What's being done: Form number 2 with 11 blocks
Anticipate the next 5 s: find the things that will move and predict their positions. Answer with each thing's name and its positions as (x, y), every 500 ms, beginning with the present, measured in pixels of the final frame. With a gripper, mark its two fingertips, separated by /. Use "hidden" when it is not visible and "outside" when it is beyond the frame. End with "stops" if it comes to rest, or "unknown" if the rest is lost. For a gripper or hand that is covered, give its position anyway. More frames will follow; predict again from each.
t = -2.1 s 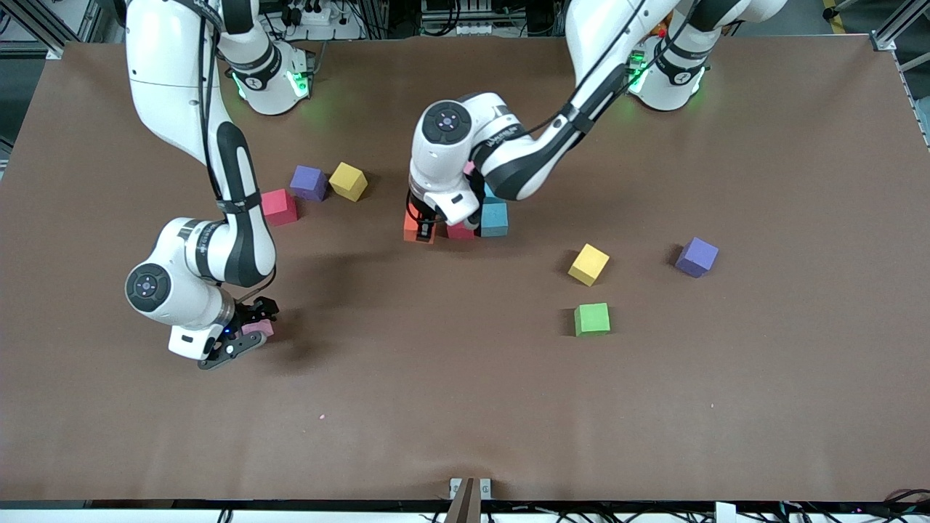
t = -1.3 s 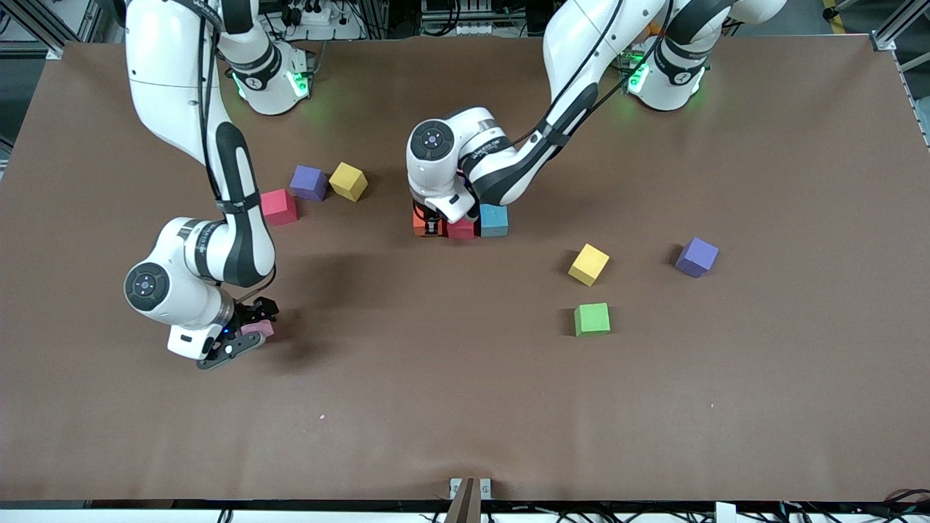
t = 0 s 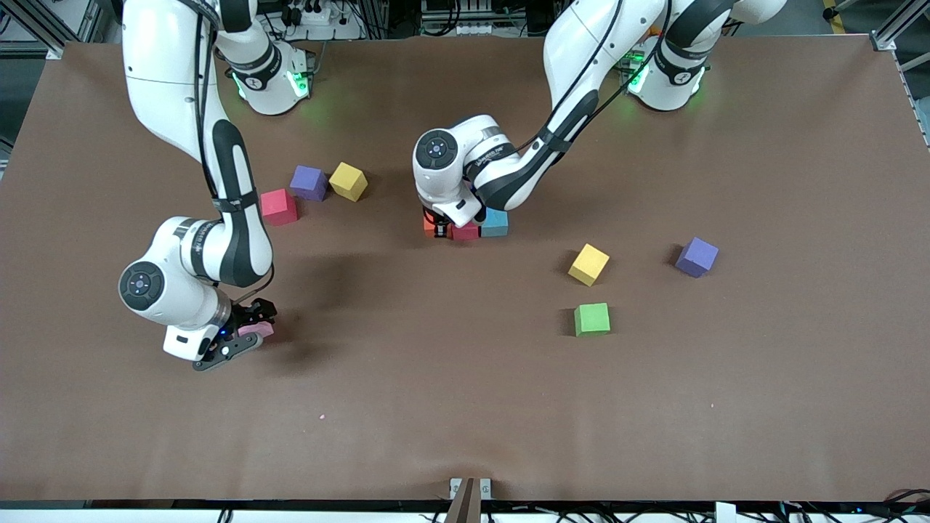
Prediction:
pink block: (256, 327) (254, 327) (254, 325) (256, 325) (262, 327) (316, 307) (374, 285) (433, 263) (439, 257) (440, 252) (440, 249)
robot's left gripper: (441, 231)/(441, 211) (443, 235)/(443, 211) (441, 241)/(441, 207) (457, 250)/(461, 213) (500, 288)/(515, 251) (540, 291)/(574, 265) (579, 300)/(621, 291) (588, 312)/(630, 308) (580, 320)/(621, 319) stops
robot's right gripper: (232, 339)/(269, 321) (228, 339)/(264, 319) (225, 337)/(261, 317) (229, 335)/(264, 317) (243, 333)/(266, 322) (302, 313)/(326, 306) (385, 281)/(410, 280) (424, 263)/(448, 263) (427, 259)/(451, 259) stops

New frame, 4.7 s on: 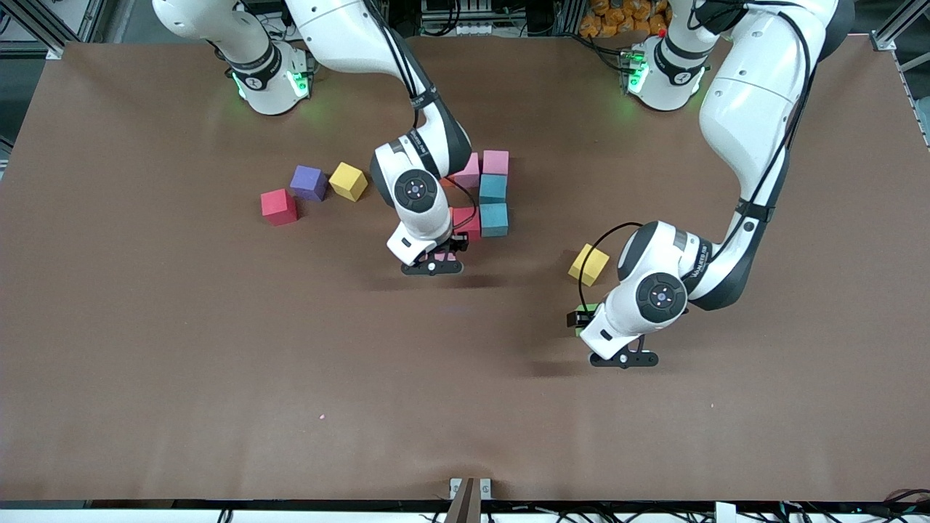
green block: (591, 320) (590, 320) (582, 320) (568, 320) (546, 321) (518, 323) (496, 319) (477, 314) (458, 308) (448, 296) (446, 292)
robot's left gripper: (578, 324)/(618, 324) (577, 325)/(616, 324) (579, 324)/(609, 323) (567, 324)/(592, 323) (536, 327)/(561, 323) (503, 325)/(527, 319) (496, 324)/(520, 318) (465, 317)/(488, 311) (449, 309)/(471, 304) (441, 295)/(462, 291) (438, 290)/(460, 287)
robot's right gripper: (429, 253)/(452, 252) (428, 254)/(452, 252) (428, 254)/(452, 252) (428, 253)/(451, 252) (428, 252)/(451, 250) (427, 251)/(452, 249) (416, 243)/(454, 243) (380, 242)/(420, 242) (320, 247)/(359, 244) (282, 238)/(319, 229) (266, 224)/(302, 213)

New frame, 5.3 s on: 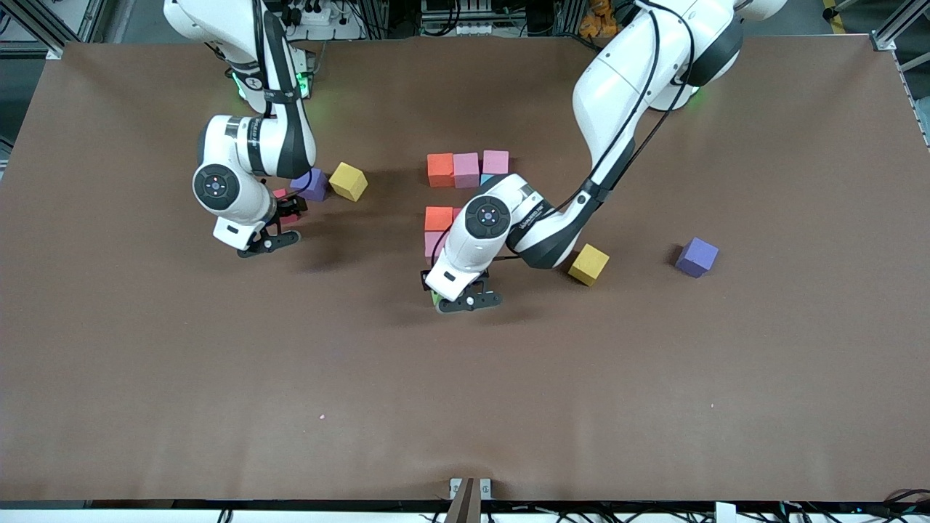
robot's left gripper: (435, 290)/(457, 287) (432, 289)/(454, 286) (435, 283)/(457, 281) (434, 281)/(456, 280) (433, 280)/(455, 279) (431, 278)/(453, 277) (429, 279)/(453, 278) (416, 275)/(454, 275) (447, 299)/(489, 293) (540, 299)/(583, 295) (566, 269)/(608, 273)
robot's right gripper: (260, 222)/(297, 211) (262, 232)/(300, 220) (256, 233)/(294, 222) (262, 232)/(297, 222) (272, 225)/(305, 215) (272, 214)/(304, 204) (261, 217)/(294, 206) (254, 211)/(288, 210) (255, 203)/(290, 204) stops

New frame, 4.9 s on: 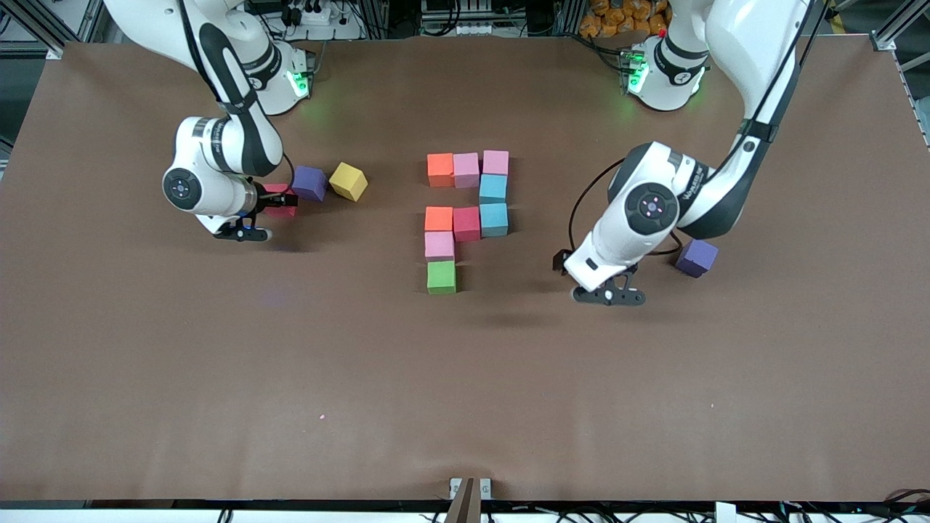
red block: (280, 200) (282, 201) (284, 202) (286, 205) (295, 212) (329, 224) (374, 232) (420, 240) (452, 253) (465, 267) (472, 275)
yellow block: hidden hidden (589, 264) (589, 264) (589, 264) (595, 269) (614, 283) (634, 297) (667, 312) (706, 325) (721, 332)
robot's left gripper: (565, 272)/(607, 275) (574, 257)/(613, 271) (573, 253)/(609, 271) (573, 252)/(609, 269) (571, 253)/(606, 270) (568, 258)/(600, 275) (583, 274)/(605, 285) (613, 296)/(636, 304) (651, 311)/(677, 316) (696, 318)/(725, 322) (711, 330)/(741, 333)
robot's right gripper: (259, 200)/(292, 201) (267, 198)/(301, 200) (266, 200)/(300, 202) (273, 200)/(296, 202) (282, 212)/(304, 211) (318, 225)/(343, 217) (381, 250)/(401, 233) (430, 255)/(443, 234) (449, 262)/(458, 238) (465, 277)/(472, 253) (470, 287)/(476, 264)

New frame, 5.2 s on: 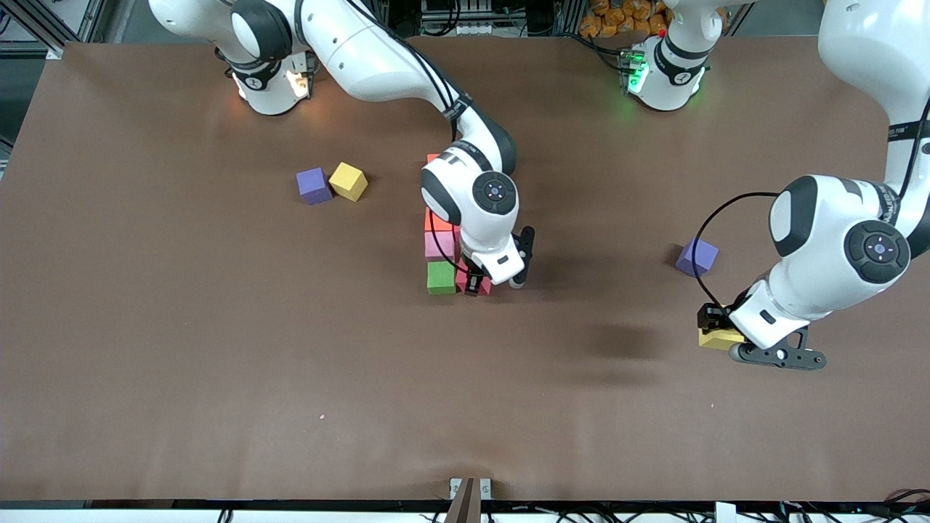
yellow block: (719, 334) (715, 334) (713, 334) (713, 334) (711, 334) (690, 329) (634, 316) (577, 301) (550, 295) (512, 286) (504, 286)
robot's left gripper: (706, 331)/(734, 334) (700, 332)/(728, 335) (699, 333)/(727, 335) (700, 333)/(728, 335) (700, 333)/(728, 335) (679, 332)/(706, 331) (625, 326)/(646, 314) (575, 316)/(588, 296) (550, 308)/(555, 285) (512, 300)/(513, 277) (507, 299)/(506, 278)
robot's right gripper: (471, 289)/(477, 267) (468, 292)/(472, 270) (461, 294)/(465, 272) (462, 293)/(465, 271) (463, 297)/(467, 263) (464, 291)/(469, 256) (443, 291)/(453, 253) (382, 322)/(404, 282) (298, 341)/(333, 301) (233, 326)/(274, 290) (209, 295)/(250, 262)

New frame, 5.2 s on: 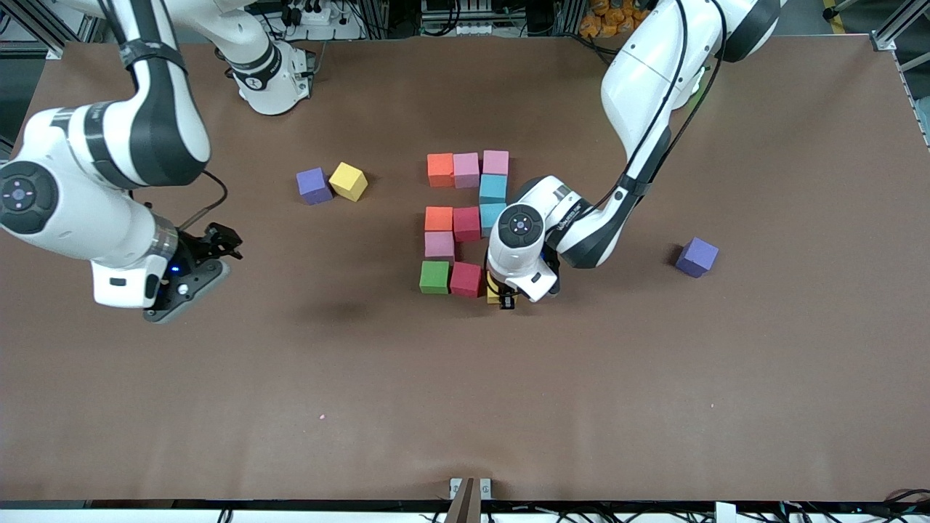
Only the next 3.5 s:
robot's right gripper: (196, 288)/(238, 256) (182, 265)/(224, 239) (132, 231)/(179, 214) (88, 215)/(140, 210) (31, 202)/(96, 201) (25, 199)/(92, 199) (37, 202)/(104, 200) (49, 208)/(115, 205)

